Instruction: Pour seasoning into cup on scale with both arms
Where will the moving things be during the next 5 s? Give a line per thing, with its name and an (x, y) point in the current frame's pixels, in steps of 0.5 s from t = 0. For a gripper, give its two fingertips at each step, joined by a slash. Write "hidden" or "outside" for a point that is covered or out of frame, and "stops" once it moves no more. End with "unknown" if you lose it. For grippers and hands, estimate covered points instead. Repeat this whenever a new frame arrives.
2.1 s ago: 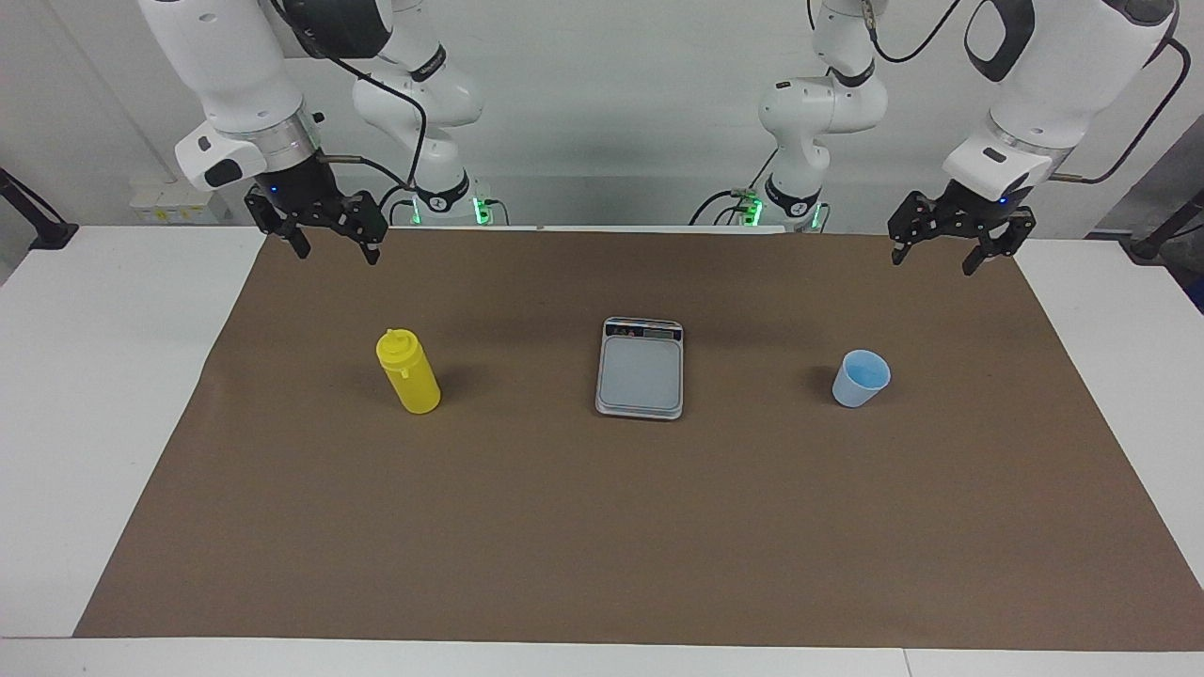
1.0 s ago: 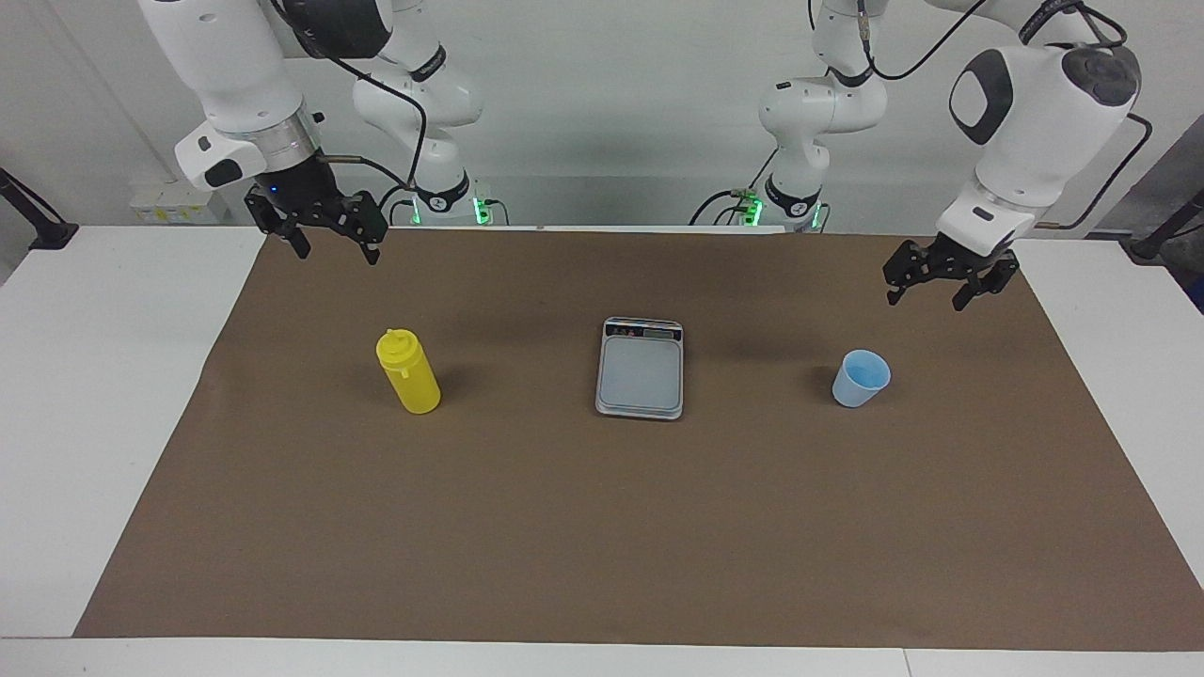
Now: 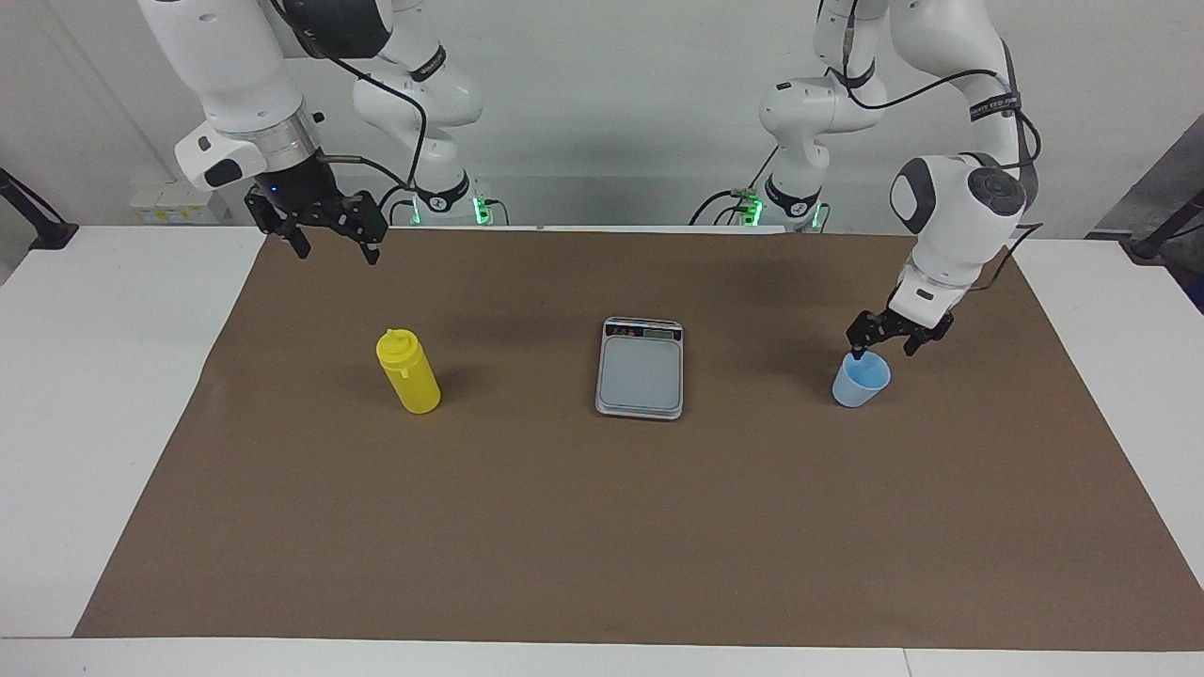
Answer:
light blue cup: (860, 378) (860, 378) (860, 377) (862, 370) (855, 336) (768, 310) (681, 317) (650, 338) (642, 356) stops
robot's left gripper: (860, 357)/(909, 353) (865, 368)/(912, 362) (856, 377)/(893, 370) (873, 374)/(875, 374) (890, 343)/(892, 342) (784, 309)/(786, 309) (689, 324)/(691, 324) (660, 343)/(662, 343) (658, 363)/(660, 363) (648, 366)/(672, 365) (706, 363)/(761, 357)

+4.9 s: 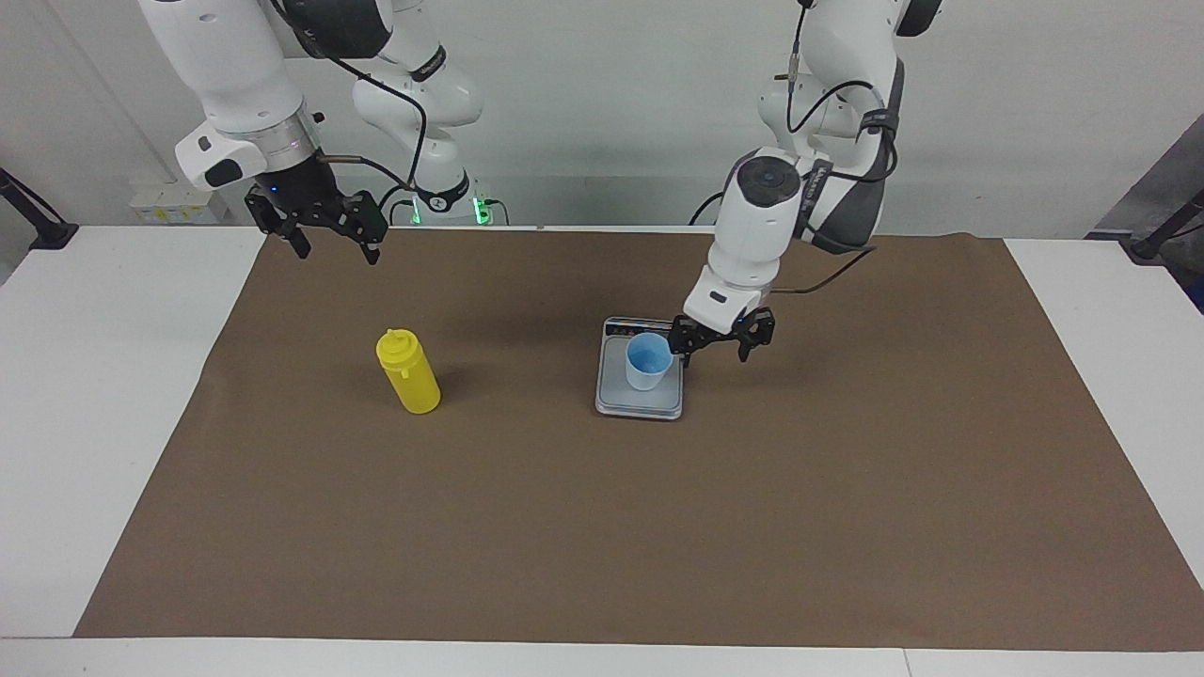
yellow squeeze bottle: (408, 372) (408, 372) (408, 372) (408, 372) (408, 372) (408, 372) (408, 372) (408, 372) (408, 372) (408, 372) (442, 376)
robot's left gripper: (688, 366)/(741, 360) (764, 349)/(822, 344) (840, 313)/(903, 313) (891, 276)/(958, 279) (904, 247)/(972, 248) (916, 246)/(983, 246) (925, 245)/(993, 247) (928, 248)/(996, 250) stops
robot's right gripper: (308, 253)/(372, 259) (308, 253)/(372, 259) (308, 253)/(372, 259) (308, 253)/(372, 259) (296, 255)/(360, 262) (304, 281)/(341, 297) (328, 331)/(336, 360) (350, 369)/(349, 407) (376, 368)/(377, 414) (406, 354)/(407, 399) (448, 365)/(449, 396)

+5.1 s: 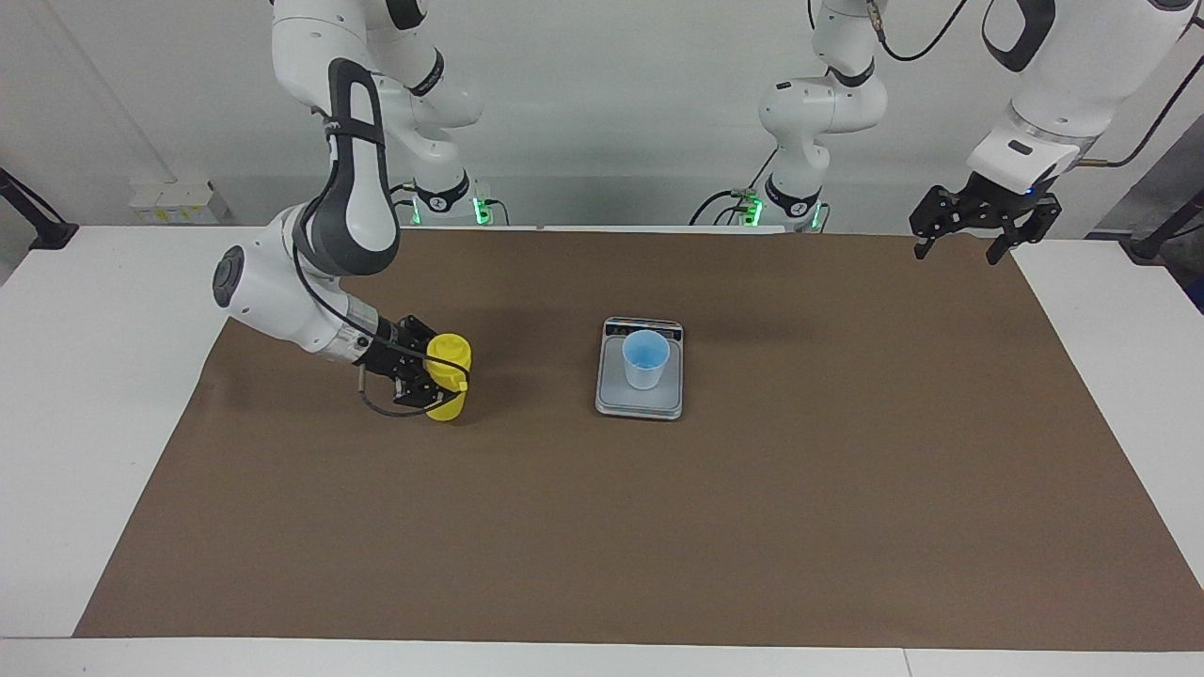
yellow squeeze bottle: (446, 376) (492, 392) (526, 402) (543, 402) (571, 398) (589, 396) (588, 400) (586, 394) (572, 382) (539, 371) (506, 350)
robot's right gripper: (452, 365)/(452, 396) (492, 382)/(493, 410) (524, 394)/(533, 419) (535, 396)/(549, 417) (566, 392)/(587, 410) (577, 397)/(601, 414) (576, 401)/(602, 417) (581, 398)/(607, 413) (581, 378)/(603, 396) (535, 362)/(547, 384) (502, 337)/(512, 363)

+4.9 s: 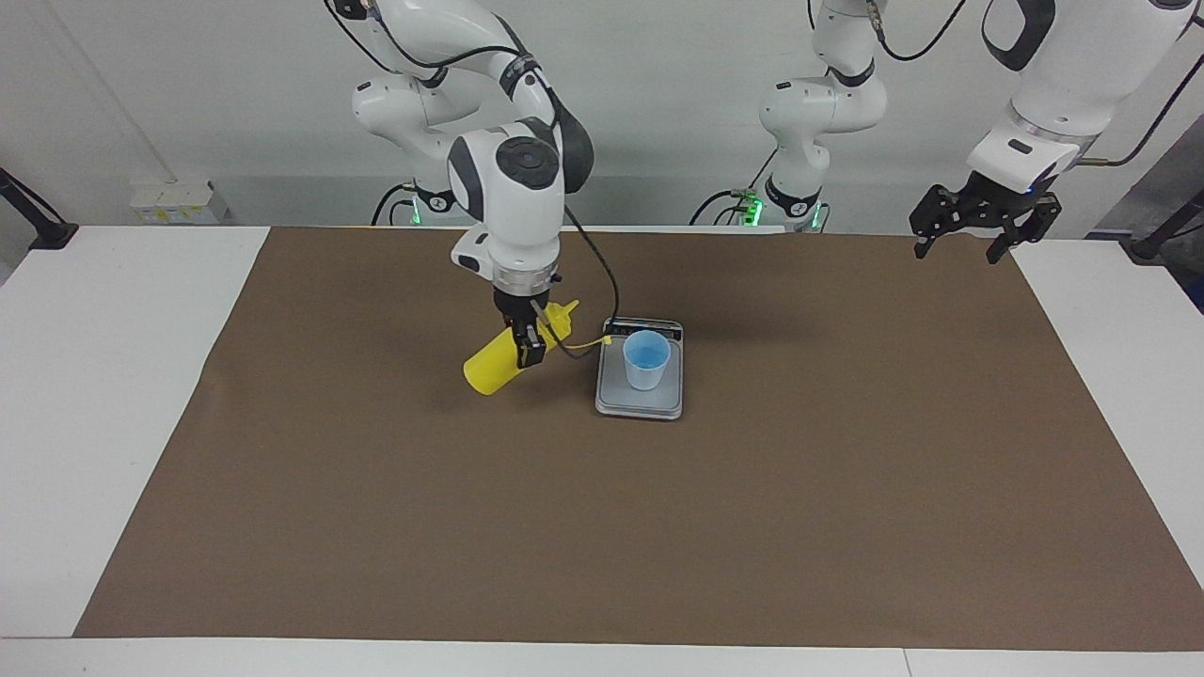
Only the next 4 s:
yellow squeeze bottle: (515, 350) (465, 348) (429, 357) (417, 365) (410, 371) stops
robot's right gripper: (511, 339)/(522, 365) (461, 337)/(472, 364) (429, 348)/(430, 375) (424, 349)/(420, 385) (381, 342)/(377, 385) (355, 324)/(383, 353) (365, 299)/(421, 314) (350, 267)/(414, 277) (338, 256)/(404, 263)

